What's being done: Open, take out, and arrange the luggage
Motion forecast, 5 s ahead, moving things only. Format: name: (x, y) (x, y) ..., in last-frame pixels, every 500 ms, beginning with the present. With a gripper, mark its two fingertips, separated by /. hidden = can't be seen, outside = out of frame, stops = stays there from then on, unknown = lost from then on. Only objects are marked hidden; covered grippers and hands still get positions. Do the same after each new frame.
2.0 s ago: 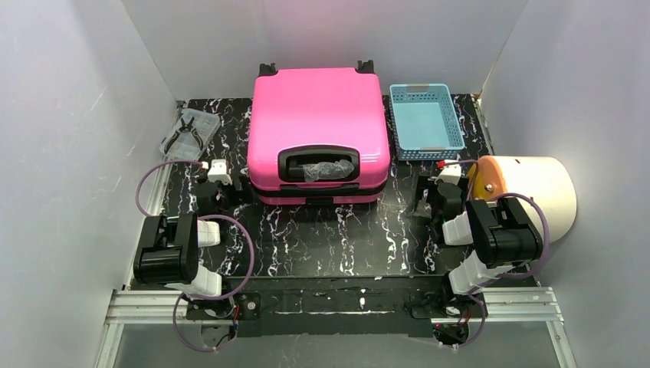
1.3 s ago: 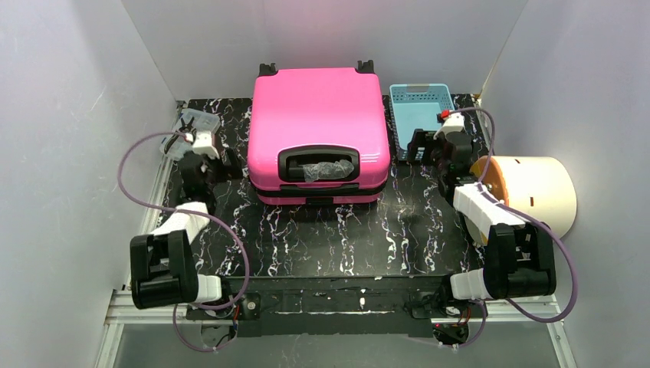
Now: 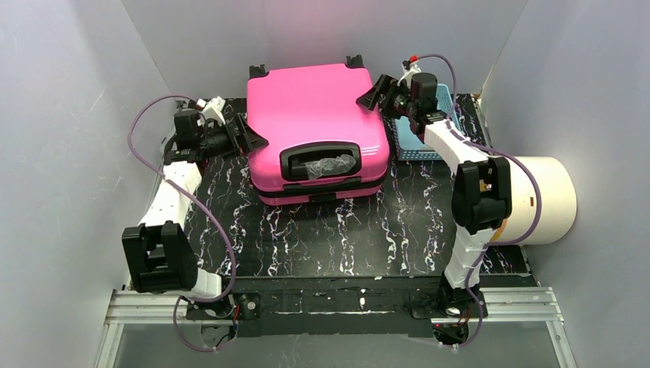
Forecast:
pink hard-shell suitcase: (317, 133) (302, 138) (296, 141) stops
robot's left gripper: (251, 148)/(268, 144) (243, 168)/(263, 167) (259, 183)/(278, 187) (273, 196)/(290, 201) (260, 172)/(279, 187) (238, 167)/(264, 182) (241, 172)/(266, 188) (242, 172)/(267, 189) stops
robot's right gripper: (355, 100)/(374, 107) (325, 98)/(346, 99) (310, 86)/(330, 86) (306, 86)/(330, 82) (312, 122)/(343, 112) (297, 260)/(316, 243) (282, 248)/(297, 241) (281, 235)/(291, 232) (282, 227)/(294, 224) (285, 225)/(292, 223) (287, 221)/(287, 221)

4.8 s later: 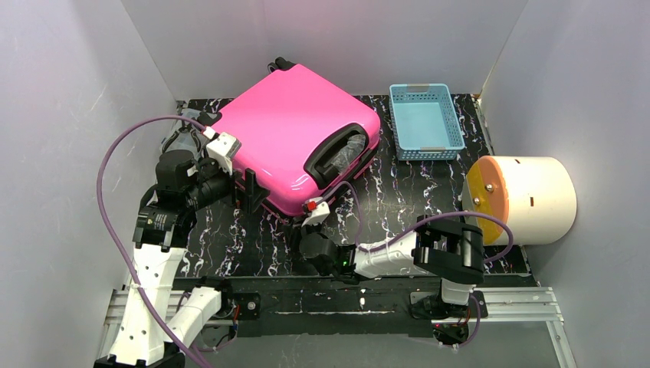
pink hard-shell suitcase: (296, 142) (296, 142) (296, 142) (298, 141) (299, 140) (301, 140) (302, 139) (306, 137) (299, 135) (278, 139) (280, 140)
robot's left gripper: (246, 172)/(270, 190) (246, 172)/(270, 190) (248, 172)/(269, 194) (266, 163)/(284, 191) (294, 166)/(302, 199) (292, 163)/(297, 196) (286, 156)/(293, 188) (285, 150)/(292, 181) (291, 150)/(301, 182) (304, 156)/(313, 181) (323, 158)/(332, 178)
robot's right gripper: (284, 224)/(291, 223) (287, 221)/(287, 221) (295, 223)/(295, 223) (305, 223)/(305, 223) (310, 223)/(310, 223) (323, 222)/(323, 222) (348, 208)/(348, 208) (364, 192)/(364, 192) (352, 193)/(352, 193) (310, 206)/(310, 206) (322, 200)/(322, 200)

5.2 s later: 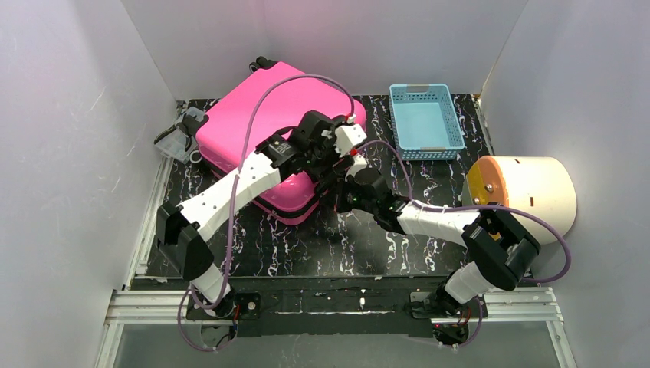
pink hard-shell suitcase: (280, 140) (279, 142) (277, 147) (274, 155) (274, 155) (274, 156) (274, 156) (274, 156) (272, 162) (269, 174) (265, 183)
robot's left gripper: (327, 154)/(336, 172) (325, 162)/(330, 169) (317, 170)/(322, 179) (287, 205)/(288, 207) (287, 206)/(287, 207) (341, 164)/(349, 189) (335, 162)/(343, 182) (326, 175)/(331, 190) (324, 182)/(327, 190) (297, 215)/(297, 223) (273, 233)/(269, 242)
robot's right gripper: (321, 200)/(321, 200) (322, 200)/(322, 200) (332, 191)/(332, 191) (365, 179)/(365, 179) (365, 178)/(365, 178) (365, 178)/(365, 178) (364, 178)/(364, 178) (364, 178)/(364, 178) (365, 179)/(365, 179) (356, 186)/(356, 186) (349, 153)/(349, 153)

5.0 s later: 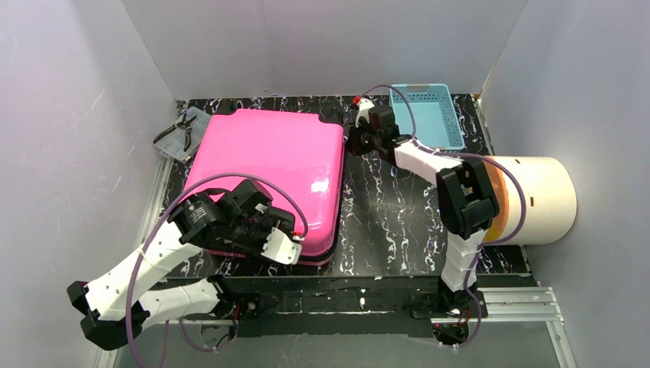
pink hard-shell suitcase: (265, 183) (263, 183) (263, 183) (263, 183) (263, 183) (264, 182) (274, 172) (255, 166) (251, 162) (247, 159) (247, 159)
robot's left gripper: (271, 234)/(267, 243) (268, 234)/(264, 243) (269, 210)/(257, 244) (170, 182)/(186, 210) (170, 227)/(185, 248) (177, 213)/(194, 233) (168, 159)/(189, 175) (194, 115)/(219, 132) (332, 170)/(337, 202) (334, 156)/(338, 186) (334, 170)/(337, 186)
robot's right gripper: (347, 145)/(347, 145) (340, 138)/(340, 138) (337, 137)/(337, 137) (335, 137)/(335, 137) (334, 137)/(334, 137) (339, 139)/(339, 139) (361, 169)/(361, 169) (334, 197)/(334, 197) (327, 194)/(327, 194) stops

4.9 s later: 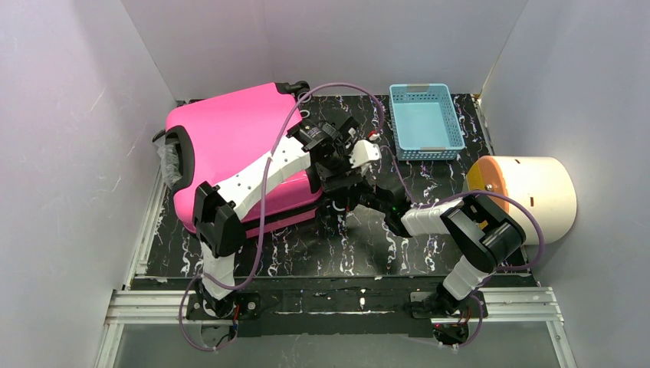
pink hard-shell suitcase: (247, 159) (247, 159) (234, 169) (235, 176) (237, 181) (237, 181) (237, 181) (237, 180) (238, 177) (243, 164) (241, 158)
robot's left gripper: (331, 163)/(336, 187) (333, 173)/(336, 185) (321, 200)/(320, 214) (311, 228)/(306, 242) (303, 237)/(297, 251) (298, 237)/(292, 250) (272, 169)/(271, 205) (133, 207)/(152, 219) (139, 218)/(161, 227) (154, 165)/(174, 179) (200, 135)/(218, 160)
robot's right gripper: (326, 194)/(326, 194) (326, 194)/(326, 194) (317, 206)/(317, 206) (315, 191)/(315, 191) (328, 151)/(328, 151) (325, 145)/(325, 145) (320, 144)/(320, 144) (319, 143)/(319, 143) (320, 146)/(320, 146) (330, 165)/(330, 165) (316, 196)/(316, 196)

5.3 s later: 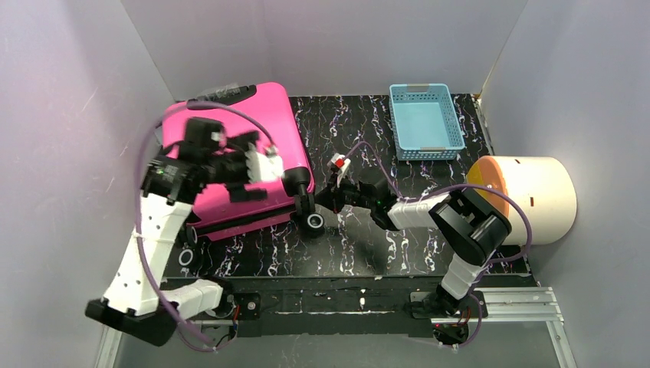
pink hard-shell suitcase: (236, 162) (235, 161) (232, 161) (231, 162) (227, 167) stops
robot's left gripper: (259, 149)/(262, 185) (323, 178)/(298, 199) (319, 201)/(288, 211) (310, 202)/(296, 207) (310, 210)/(295, 215) (309, 207)/(295, 212) (326, 190)/(298, 209) (263, 125)/(272, 163) (150, 195)/(189, 209) (138, 188)/(170, 186) (151, 193)/(175, 179)
robot's right gripper: (312, 200)/(312, 200) (310, 200)/(310, 200) (308, 200)/(308, 200) (307, 199)/(307, 199) (309, 179)/(309, 179) (299, 168)/(299, 168) (312, 161)/(322, 153) (323, 151)/(344, 137) (285, 185)/(309, 166) (283, 195)/(308, 176) (280, 196)/(306, 179)

